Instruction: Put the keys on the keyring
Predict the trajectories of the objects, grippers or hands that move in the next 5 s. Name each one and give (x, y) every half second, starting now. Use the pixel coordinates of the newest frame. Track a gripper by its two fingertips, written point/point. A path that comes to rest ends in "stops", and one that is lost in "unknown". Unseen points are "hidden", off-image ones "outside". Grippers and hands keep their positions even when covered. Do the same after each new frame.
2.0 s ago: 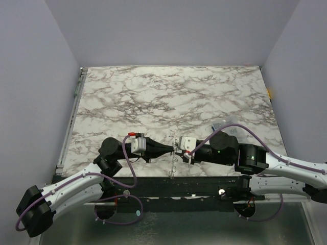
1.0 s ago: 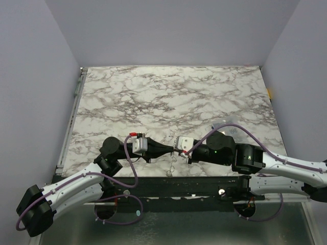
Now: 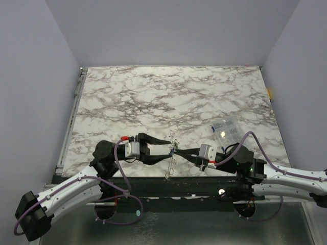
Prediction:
key with yellow tag: hidden hidden hidden (180, 161) (179, 158) hidden hidden hidden (171, 156) hidden hidden
robot's left gripper: (171, 142)/(172, 155) (170, 145)/(171, 154) (170, 149)/(171, 157) (171, 153)/(171, 153) (170, 151)/(170, 151) (170, 150)/(170, 157) (171, 153)/(171, 158) (170, 152)/(170, 158) (173, 153)/(173, 158) stops
robot's right gripper: (174, 151)/(174, 150) (175, 155)/(175, 155) (173, 156)/(173, 156) (174, 153)/(174, 153) (173, 148)/(173, 148) (175, 151)/(175, 151) (173, 153)/(173, 153) (176, 156)/(176, 156) (175, 157)/(175, 157) (174, 158)/(174, 157) (174, 155)/(174, 155)

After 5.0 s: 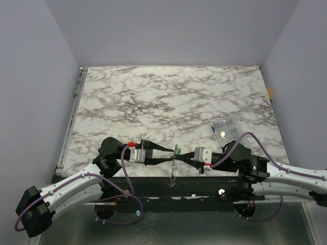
metal keyring plate: (174, 165) (175, 163) (174, 163) (174, 163) (174, 162) (173, 165) (169, 174) (188, 185) stops
key with blue tag: hidden hidden (170, 154) (170, 159) hidden hidden (174, 171) (187, 187) stops
key with yellow tag: hidden hidden hidden hidden hidden (174, 160) (174, 163) (182, 174) (182, 173) (182, 173) hidden
robot's left gripper: (174, 152)/(174, 159) (174, 153)/(174, 157) (174, 153)/(174, 154) (174, 154)/(174, 154) (174, 153)/(174, 153) (174, 153)/(174, 153) (174, 153)/(174, 153) (174, 150)/(174, 151) (174, 143)/(175, 146) (171, 150)/(174, 153) (171, 161)/(182, 166)
robot's right gripper: (174, 155)/(174, 155) (174, 154)/(174, 154) (174, 154)/(174, 154) (174, 153)/(174, 153) (174, 155)/(175, 151) (175, 156)/(177, 147) (178, 159)/(180, 142) (180, 161)/(183, 146) (189, 153)/(199, 150) (193, 171)/(205, 174) (199, 153)/(214, 157)

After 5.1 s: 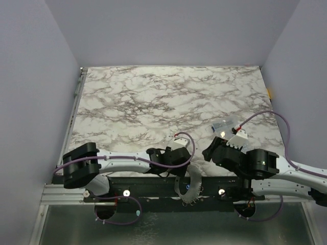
metal keyring plate: (188, 185) (189, 186) (189, 186) (188, 187) (180, 176) (165, 153) (159, 145) (153, 142) (147, 140) (146, 140) (145, 140)
key with blue tag: (188, 187) (189, 187) (190, 187) hidden hidden (179, 156) (173, 152) (169, 148) (166, 145) (164, 145) (164, 145)
key with green tag: hidden hidden hidden hidden hidden (180, 144) (173, 138) (168, 133) (164, 129) stops
robot's left gripper: (174, 166)/(185, 171) (178, 175)/(184, 178) (174, 179)/(183, 182) (174, 180)/(177, 181) (178, 172)/(181, 173) (153, 147)/(156, 147) (148, 139)/(151, 140) (139, 137)/(142, 138) (136, 132)/(139, 134) (128, 124)/(140, 129) (124, 113)/(139, 117)
robot's right gripper: (204, 151)/(218, 156) (214, 150)/(226, 155) (213, 150)/(225, 155) (211, 150)/(224, 155) (211, 150)/(224, 155) (207, 150)/(221, 153) (198, 148)/(212, 148) (185, 147)/(197, 142) (181, 148)/(192, 143) (172, 150)/(181, 141) (162, 144)/(168, 137)

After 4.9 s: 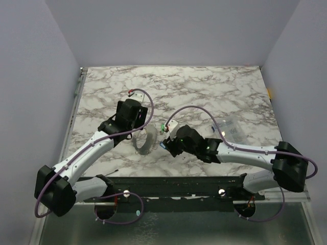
metal keyring plate: (145, 140) (145, 140) (145, 140) (144, 140) (144, 140) (144, 140) (145, 140) (146, 139) (149, 138) (152, 140) (158, 139)
key with blue tag: (163, 145) (164, 145) (164, 146) (164, 145) (164, 145) (163, 145) hidden hidden (166, 144) (167, 142) (169, 139)
robot's left gripper: (124, 115)/(139, 119) (124, 112)/(139, 115) (121, 111)/(136, 114) (120, 110)/(135, 113) (119, 110)/(134, 113) (121, 110)/(136, 113) (123, 110)/(138, 113) (124, 110)/(138, 113) (124, 111)/(138, 114) (127, 111)/(141, 115) (136, 110)/(147, 115)
robot's right gripper: (166, 147)/(173, 139) (159, 139)/(164, 134) (159, 144)/(164, 139) (159, 145)/(164, 140) (160, 142)/(161, 140) (161, 142)/(162, 140) (163, 143)/(164, 141) (160, 145)/(165, 138) (161, 141)/(161, 141) (164, 140)/(164, 140) (165, 134)/(165, 134)

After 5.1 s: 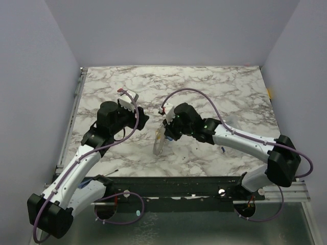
metal keyring plate: (159, 139) (167, 148) (174, 156) (176, 163) (179, 169) (182, 170) (183, 170) (185, 167) (186, 160) (185, 153) (180, 142)
key with blue tag: (169, 138) (173, 144) (177, 150) (183, 158) (186, 160) (187, 160) (185, 159) hidden (185, 148) hidden (174, 152)
key with yellow tag: (158, 136) (164, 145) (169, 154) (167, 159) (167, 169) hidden hidden (166, 177) hidden hidden hidden
robot's left gripper: (137, 110)/(148, 116) (151, 114)/(158, 125) (158, 125)/(160, 139) (166, 143)/(164, 159) (177, 147)/(172, 159) (181, 153)/(177, 163) (182, 154)/(177, 164) (180, 160)/(180, 160) (181, 149)/(181, 149) (180, 140)/(180, 140) (178, 129)/(178, 129)
robot's right gripper: (165, 133)/(165, 133) (165, 135)/(165, 135) (170, 145)/(170, 145) (175, 154)/(175, 154) (179, 157)/(179, 157) (179, 156)/(179, 156) (177, 157)/(177, 156) (177, 155)/(177, 155) (179, 145)/(179, 145) (178, 137)/(179, 137) (172, 146)/(174, 139)

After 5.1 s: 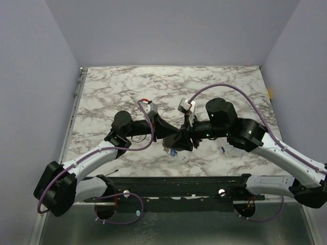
metal keyring plate: (180, 141) (175, 135) (172, 133) (171, 139) (170, 142) (169, 143) (171, 143) (172, 142) (176, 147) hidden hidden
key with yellow tag: hidden hidden (162, 147) hidden (153, 152) (154, 153) (157, 151) (161, 149) (166, 151) hidden hidden
robot's left gripper: (178, 129)/(178, 129) (175, 128)/(175, 128) (165, 127)/(165, 127) (165, 140)/(165, 140) (166, 143)/(166, 143) (166, 144)/(166, 144) (165, 140)/(165, 146) (162, 138)/(164, 148) (174, 126)/(176, 133) (187, 146)/(188, 153) (185, 149)/(186, 158)
robot's right gripper: (172, 146)/(174, 139) (189, 122)/(196, 115) (185, 131)/(194, 121) (174, 152)/(176, 134) (168, 149)/(169, 139) (167, 147)/(167, 142) (168, 147)/(168, 142) (174, 143)/(175, 138) (178, 148)/(179, 144) (185, 158)/(186, 154) (185, 157)/(186, 153)

